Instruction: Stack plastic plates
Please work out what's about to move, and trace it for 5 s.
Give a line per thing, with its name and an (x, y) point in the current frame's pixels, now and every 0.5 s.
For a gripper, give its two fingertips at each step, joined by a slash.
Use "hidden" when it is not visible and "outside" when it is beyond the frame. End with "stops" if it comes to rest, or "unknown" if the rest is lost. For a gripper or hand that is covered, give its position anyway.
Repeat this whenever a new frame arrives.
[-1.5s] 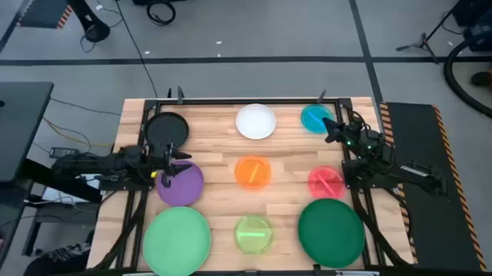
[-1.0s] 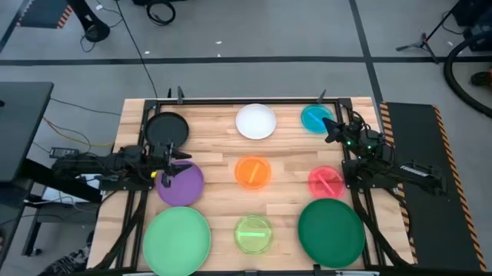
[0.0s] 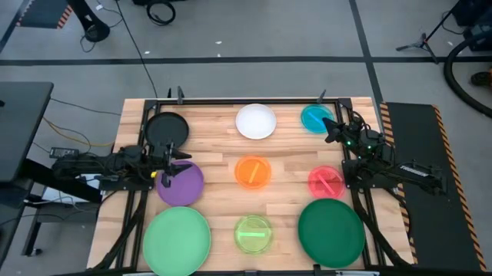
robot's left gripper: (193, 157)/(193, 165) (193, 157)/(193, 165) (193, 157)/(193, 165) (193, 157)/(193, 165) (193, 157)/(193, 165) (193, 157)/(193, 165) (193, 157)/(193, 165) (193, 157)/(192, 164) (191, 155)/(190, 162) (189, 157)/(187, 165) (198, 169)/(196, 178)
robot's right gripper: (323, 118)/(324, 117) (323, 118)/(324, 117) (323, 118)/(324, 117) (326, 113)/(326, 113) (324, 113)/(324, 113) (302, 146)/(302, 145) (290, 161)/(291, 160) (283, 168)/(284, 166) (282, 169)/(283, 167) (285, 152)/(286, 150) (282, 165)/(284, 160)

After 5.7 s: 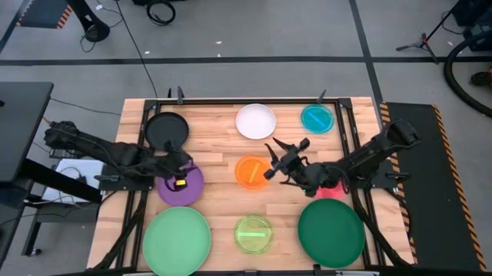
black plate: (167, 131) (167, 131) (167, 131) (167, 131) (167, 131) (167, 130) (171, 127) (174, 129) (178, 128) (180, 126) (181, 124)
robot's left gripper: (194, 160)/(196, 168) (185, 145)/(190, 151) (177, 137)/(183, 141) (179, 138)/(185, 142) (182, 140)/(188, 144) (178, 139)/(184, 143) (179, 143)/(184, 148) (180, 142)/(186, 146) (186, 142)/(189, 145) (194, 135)/(195, 136) (192, 133)/(195, 134)

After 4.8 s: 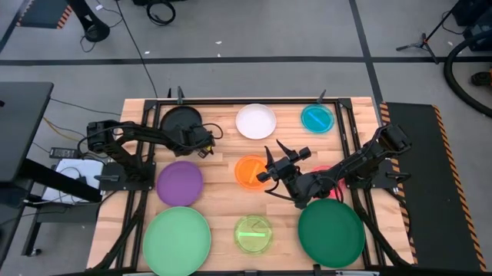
robot's left gripper: (194, 134)/(196, 136) (193, 133)/(195, 135) (212, 151)/(213, 154) (217, 188)/(216, 192) (215, 192)/(214, 196) (175, 246)/(172, 250) (171, 248)/(168, 253) (178, 234)/(176, 239) (196, 190)/(196, 193) (203, 195)/(203, 199) (203, 201)/(203, 205)
robot's right gripper: (266, 146)/(276, 140) (265, 145)/(278, 138) (266, 164)/(278, 155) (266, 165)/(278, 157) (244, 184)/(254, 177) (222, 223)/(232, 214) (222, 222)/(232, 214) (213, 189)/(221, 183) (214, 181)/(222, 176) (219, 143)/(223, 140) (222, 144)/(223, 144)

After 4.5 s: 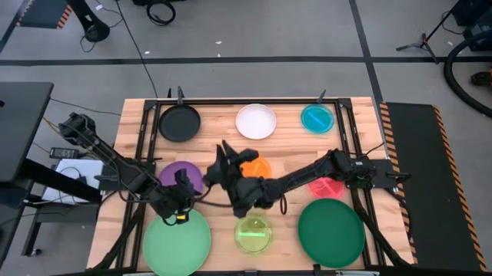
purple plate: (179, 183) (179, 183) (179, 183) (179, 183) (179, 183) (179, 183) (179, 183) (179, 183) (179, 183) (182, 180) (190, 174)
robot's left gripper: (203, 195)/(203, 199) (203, 201)/(203, 205) (202, 203)/(202, 206) (198, 187)/(199, 190) (200, 184)/(202, 187) (199, 182)/(202, 188) (203, 182)/(209, 192) (199, 183)/(205, 193) (195, 187)/(201, 196) (197, 188)/(201, 196) (200, 191)/(200, 193)
robot's right gripper: (219, 143)/(223, 140) (222, 144)/(223, 144) (222, 207)/(222, 207) (222, 194)/(222, 193) (219, 188)/(219, 188) (225, 199)/(225, 198) (224, 195)/(225, 194) (224, 197)/(225, 196) (224, 198)/(225, 197) (224, 198)/(225, 197) (224, 204)/(225, 203)

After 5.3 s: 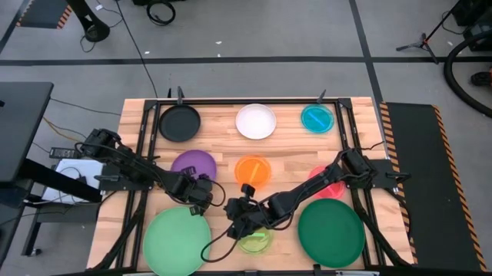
purple plate: (194, 171) (196, 171) (194, 165) (186, 151) (178, 136) (175, 127) (177, 123) (179, 120) (182, 120) (181, 120) (178, 120)
robot's left gripper: (201, 190)/(201, 191) (200, 194)/(200, 194) (207, 192)/(207, 192) (205, 183)/(205, 183) (191, 160)/(191, 161) (190, 145)/(190, 145) (182, 129)/(182, 129) (191, 128)/(192, 128) (194, 130)/(195, 131) (190, 128)/(191, 128) (185, 127)/(188, 130)
robot's right gripper: (225, 208)/(225, 207) (225, 210)/(226, 209) (225, 210)/(226, 209) (225, 212)/(226, 211) (222, 215)/(222, 214) (222, 218)/(222, 217) stops

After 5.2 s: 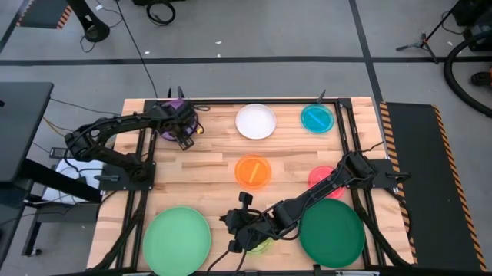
black plate: (178, 123) hidden hidden hidden hidden hidden hidden hidden hidden (213, 128) (222, 125)
purple plate: (177, 120) (176, 121) (176, 122) (176, 122) (176, 122) (176, 122) (176, 122) (175, 116) (189, 118) (209, 123) (221, 121)
robot's left gripper: (180, 130)/(184, 135) (176, 135)/(180, 141) (187, 142)/(189, 148) (187, 133)/(191, 143) (186, 132)/(191, 141) (182, 134)/(187, 143) (182, 134)/(187, 142) (179, 129)/(180, 130) (191, 135)/(191, 135) (200, 145)/(200, 146) (214, 143)/(214, 143)
robot's right gripper: (221, 219)/(221, 218) (221, 219)/(221, 218) (222, 218)/(222, 217) (226, 219)/(229, 210) (225, 222)/(229, 209) (225, 222)/(229, 209) (226, 223)/(229, 209) (223, 218)/(227, 205) (220, 216)/(224, 203) (254, 198)/(261, 188) (263, 188)/(272, 179)

